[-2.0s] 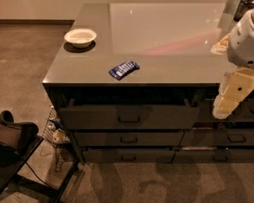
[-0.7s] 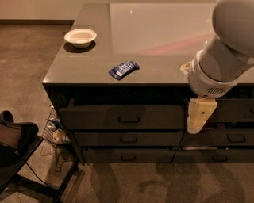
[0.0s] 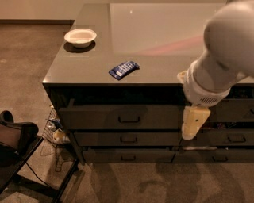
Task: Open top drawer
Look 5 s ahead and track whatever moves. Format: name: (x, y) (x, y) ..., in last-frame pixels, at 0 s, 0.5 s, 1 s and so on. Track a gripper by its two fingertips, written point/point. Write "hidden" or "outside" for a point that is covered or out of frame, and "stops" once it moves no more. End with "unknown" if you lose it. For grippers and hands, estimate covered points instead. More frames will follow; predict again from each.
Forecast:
gray drawer with metal handle: (129, 114) (129, 114) (129, 114) (129, 114) (129, 114) (129, 114) (129, 114) (129, 115) (129, 115) (129, 117) (129, 121)
robot gripper with yellow fingers: (179, 77)/(187, 137) (167, 88)/(175, 141) (160, 93)/(168, 139) (161, 95)/(169, 138) (162, 98)/(168, 132) (163, 103)/(166, 124) (163, 107)/(164, 115) (163, 108)/(164, 115) (164, 108)/(164, 116) (166, 114)/(167, 122) (171, 138)/(173, 147)

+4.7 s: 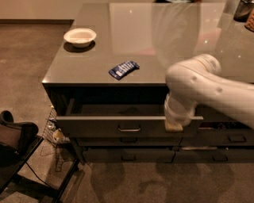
gray drawer with metal handle: (129, 119) (129, 122) (129, 123) (129, 123) (129, 123) (129, 122) (129, 118) (129, 114) (129, 112) stops
robot gripper with yellow fingers: (167, 120)/(169, 128) (173, 147)/(175, 156) (167, 143)/(169, 156) (155, 123)/(159, 143) (148, 94)/(155, 132) (148, 101)/(153, 127) (150, 104)/(152, 119) (153, 103)/(154, 110) (158, 99)/(159, 103) (157, 103)/(158, 108) (156, 108)/(156, 112)

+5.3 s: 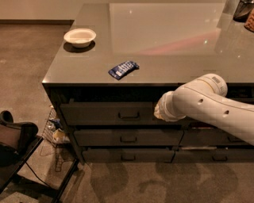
robot gripper with yellow fingers: (156, 111)/(156, 115) (154, 109)/(154, 112) (155, 102)/(154, 119) (157, 93)/(155, 127) (158, 89)/(156, 133) (149, 100)/(149, 127) (143, 101)/(144, 117) (143, 102)/(144, 119) (143, 103)/(146, 129) (143, 102)/(146, 127) (143, 103)/(143, 116)

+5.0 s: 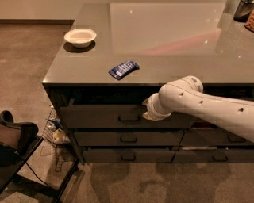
gray drawer with metal handle: (129, 114) (129, 118) (129, 121) stops
robot gripper with yellow fingers: (143, 103)/(143, 116) (145, 111)/(146, 121) (147, 116)/(148, 125) (150, 119)/(152, 128) (160, 128)/(161, 134) (179, 142)/(181, 149) (184, 138)/(185, 144) (172, 118)/(173, 122) (160, 103)/(160, 106) (152, 100)/(153, 104) (152, 100)/(153, 104)

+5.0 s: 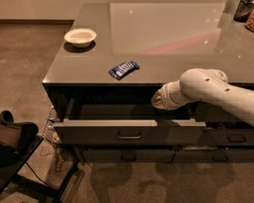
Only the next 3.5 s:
gray drawer with metal handle: (129, 123) (130, 123) (130, 129) (130, 138) (131, 146) (131, 149) stops
robot gripper with yellow fingers: (152, 100)/(153, 104) (148, 111)/(149, 115) (147, 124)/(149, 128) (151, 141)/(153, 145) (153, 148)/(156, 152) (153, 148)/(156, 151) (154, 147)/(156, 151) (152, 132)/(160, 160)

